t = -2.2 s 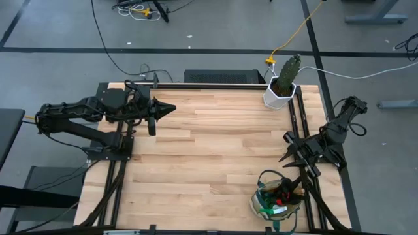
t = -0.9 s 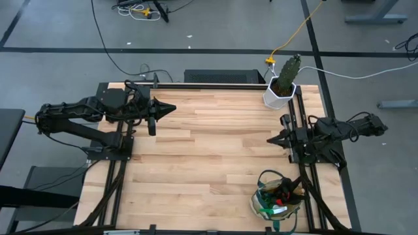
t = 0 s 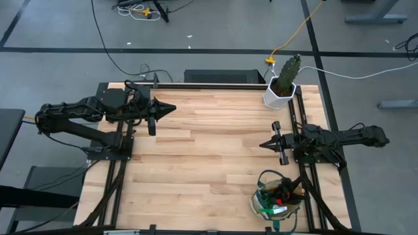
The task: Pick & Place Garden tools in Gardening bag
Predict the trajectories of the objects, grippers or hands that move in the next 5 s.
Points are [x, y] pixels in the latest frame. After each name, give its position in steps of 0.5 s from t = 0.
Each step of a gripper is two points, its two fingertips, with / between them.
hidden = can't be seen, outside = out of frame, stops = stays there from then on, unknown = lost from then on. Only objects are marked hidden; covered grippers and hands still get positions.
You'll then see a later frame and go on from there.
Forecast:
robot's left gripper: [176, 107]/[176, 107] [176, 107]/[176, 108] [176, 107]/[176, 108] [176, 107]/[176, 108] [176, 107]/[176, 108] [176, 107]/[176, 108] [176, 107]/[176, 108] [176, 107]/[176, 108] [176, 107]/[176, 108] [181, 120]/[181, 122] [177, 132]/[176, 133]

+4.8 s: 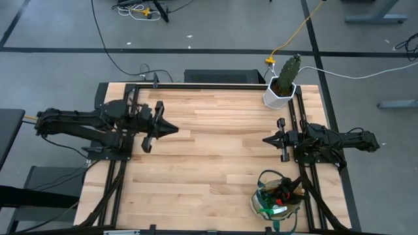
robot's left gripper: [180, 128]/[179, 130] [170, 134]/[170, 136] [163, 138]/[163, 139] [160, 137]/[159, 138] [160, 137]/[159, 138] [160, 136]/[160, 137] [161, 136]/[161, 138] [163, 138]/[162, 139] stops

